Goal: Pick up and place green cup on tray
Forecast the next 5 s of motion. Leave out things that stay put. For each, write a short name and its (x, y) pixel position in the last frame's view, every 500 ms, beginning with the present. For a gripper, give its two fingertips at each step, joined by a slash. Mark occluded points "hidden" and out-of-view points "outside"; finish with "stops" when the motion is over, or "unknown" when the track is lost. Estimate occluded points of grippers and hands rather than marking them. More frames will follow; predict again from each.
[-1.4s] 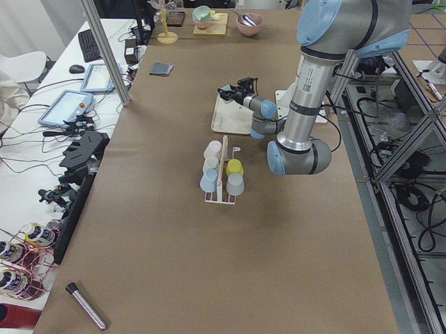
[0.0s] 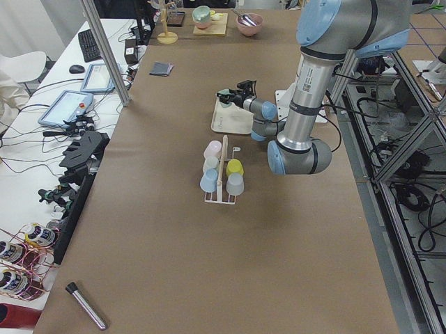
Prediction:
robot's left gripper: (218, 95)/(228, 91) (218, 95)/(228, 92) (218, 95)/(228, 91) (215, 94)/(226, 90) (212, 89)/(223, 85) (199, 78)/(212, 73) (175, 92)/(190, 86) (170, 134)/(183, 121) (177, 169)/(184, 150) (173, 204)/(180, 182) (179, 221)/(182, 196)

